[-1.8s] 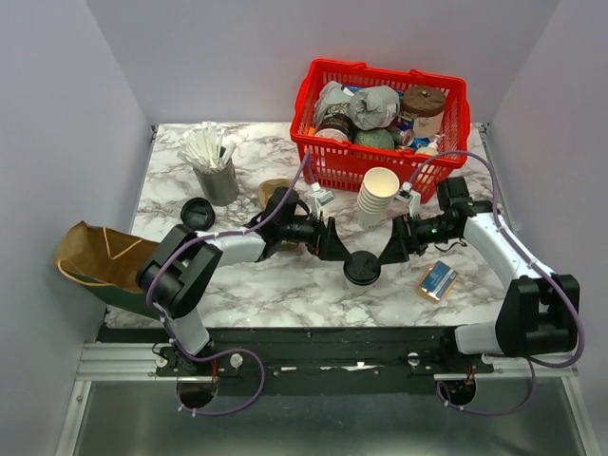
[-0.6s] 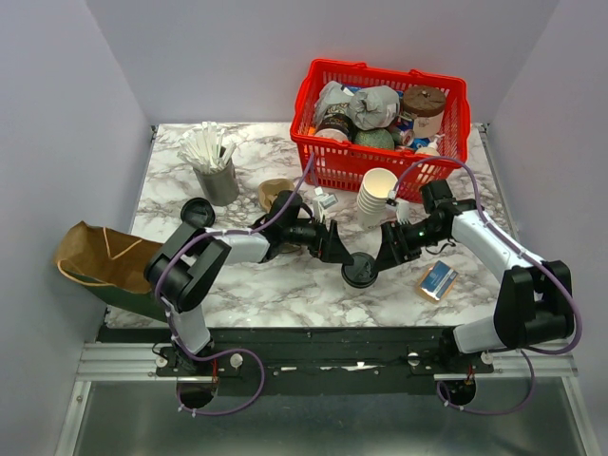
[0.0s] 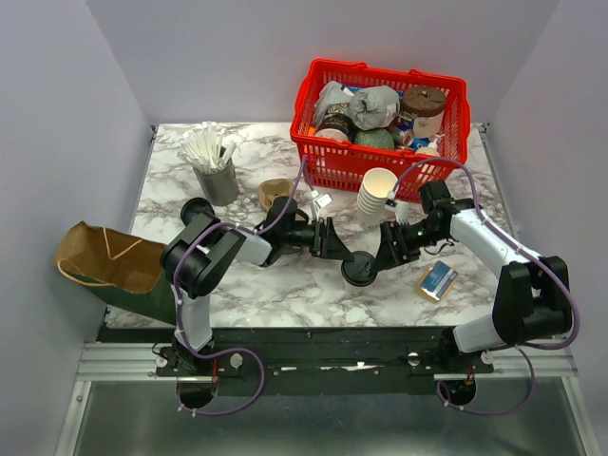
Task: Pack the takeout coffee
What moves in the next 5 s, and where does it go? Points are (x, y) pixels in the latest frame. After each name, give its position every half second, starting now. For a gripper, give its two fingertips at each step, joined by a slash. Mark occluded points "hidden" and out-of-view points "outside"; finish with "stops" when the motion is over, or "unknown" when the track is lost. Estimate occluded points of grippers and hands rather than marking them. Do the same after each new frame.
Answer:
white coffee cup with black lid: (359, 272) (360, 270) (360, 270) (361, 269) (361, 269) (362, 268) (361, 259) stops
robot's left gripper: (346, 254)/(353, 256) (347, 254)/(355, 254) (348, 251)/(356, 251) (346, 249)/(353, 249) (339, 257)/(346, 258) (350, 278)/(354, 276) (345, 258)/(350, 259) (342, 260)/(350, 259) (347, 246)/(354, 245) stops
robot's right gripper: (373, 269)/(386, 267) (372, 269)/(386, 267) (372, 269)/(386, 266) (368, 258)/(382, 253) (367, 258)/(379, 257) (366, 264)/(377, 266) (366, 262)/(377, 263) (369, 254)/(381, 258) (370, 248)/(381, 253) (371, 249)/(382, 256) (374, 249)/(382, 260)

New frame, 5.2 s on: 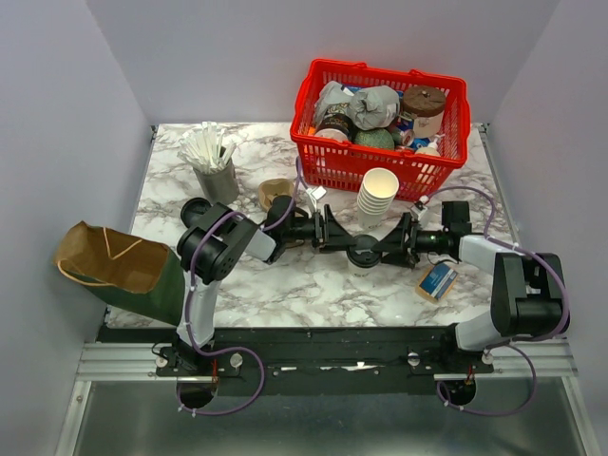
robot's left gripper: (347, 246)/(355, 241) (347, 245)/(356, 239) (343, 238)/(354, 236) (344, 230)/(355, 231) (338, 212)/(347, 230) (296, 175)/(312, 198) (269, 166)/(289, 186) (268, 162)/(288, 181) stops
robot's right gripper: (374, 248)/(383, 260) (376, 247)/(383, 260) (379, 234)/(390, 243) (386, 233)/(400, 234) (402, 223)/(421, 199) (385, 244)/(380, 211) (373, 248)/(356, 219) (370, 248)/(353, 219) (371, 254)/(354, 226) (372, 259)/(356, 232) (373, 263)/(357, 237)

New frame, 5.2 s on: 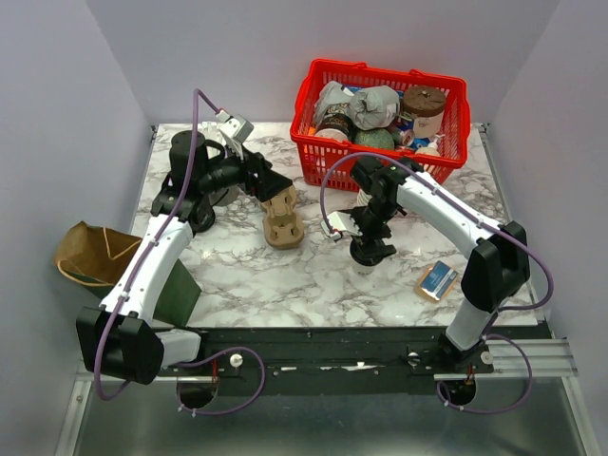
white coffee cup with black lid: (367, 254) (368, 256) (386, 260) (434, 235) (459, 213) (463, 217) (470, 224) stops
robot's left gripper: (272, 164)/(291, 179) (273, 164)/(291, 178) (277, 166)/(294, 178) (279, 159)/(296, 170) (280, 156)/(297, 167) (280, 156)/(297, 167) (281, 155)/(297, 165) (281, 155)/(297, 165) (280, 158)/(297, 169) (268, 163)/(287, 181) (268, 174)/(281, 198)
robot's right gripper: (373, 263)/(357, 237) (374, 264)/(360, 238) (388, 267)/(379, 242) (431, 238)/(434, 215) (457, 212)/(466, 192) (457, 218)/(468, 198) (464, 223)/(478, 206) (463, 223)/(478, 206) (461, 225)/(479, 205) (460, 192)/(485, 172) (425, 185)/(443, 161)

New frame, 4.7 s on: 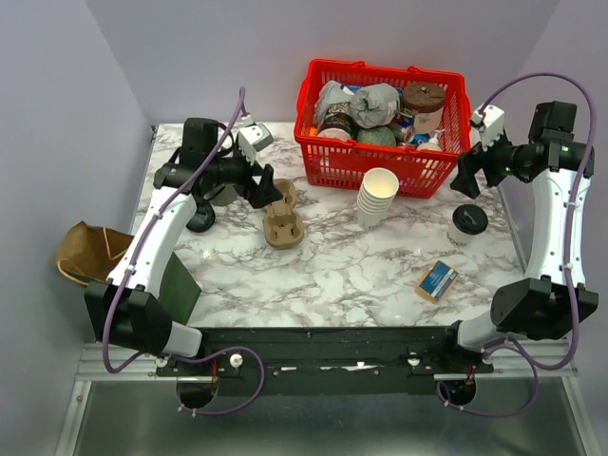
robot's left gripper: (265, 173)/(282, 194) (269, 177)/(283, 201) (270, 190)/(285, 203) (273, 206)/(294, 208) (273, 208)/(293, 208) (274, 208)/(292, 207) (274, 206)/(291, 205) (273, 209)/(289, 208) stops
robot's right gripper: (450, 184)/(473, 163) (407, 187)/(421, 160) (390, 176)/(407, 153) (387, 174)/(406, 155) (387, 177)/(405, 158) (387, 181)/(405, 161) (388, 183)/(406, 163) stops

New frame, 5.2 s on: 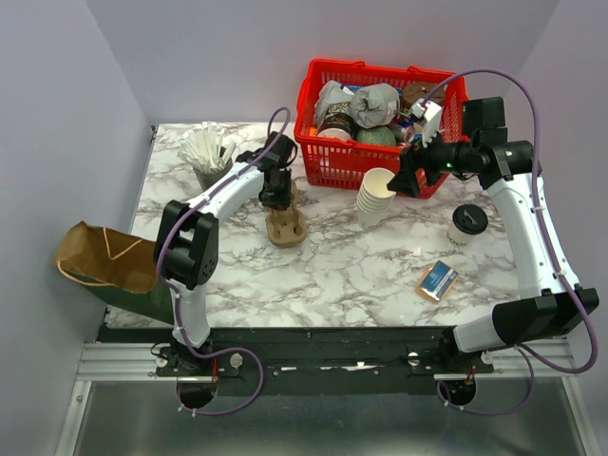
robot's left gripper: (277, 207)/(284, 207) (274, 195)/(283, 195) (278, 201)/(289, 201) (279, 204)/(293, 204) (278, 207)/(293, 207) (280, 208)/(290, 208) (274, 205)/(282, 205) (272, 203)/(285, 204) (272, 204)/(285, 205) (274, 206)/(288, 206) (275, 202)/(284, 203)

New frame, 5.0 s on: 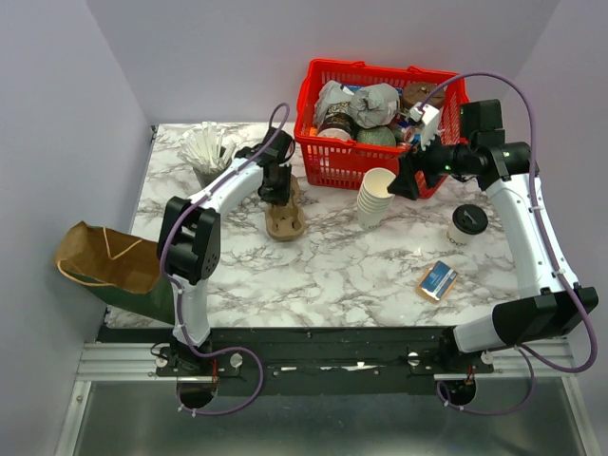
robot's left gripper: (275, 202)/(284, 203) (269, 187)/(278, 188) (259, 202)/(277, 204) (252, 212)/(270, 214) (257, 206)/(275, 209) (236, 206)/(254, 210) (261, 199)/(281, 205) (265, 196)/(282, 200) (264, 198)/(278, 201) stops
robot's right gripper: (388, 188)/(406, 168) (388, 189)/(406, 169) (369, 185)/(383, 160) (354, 196)/(366, 171) (351, 199)/(362, 174) (350, 199)/(361, 174) (349, 197)/(360, 173) (355, 199)/(366, 173) stops

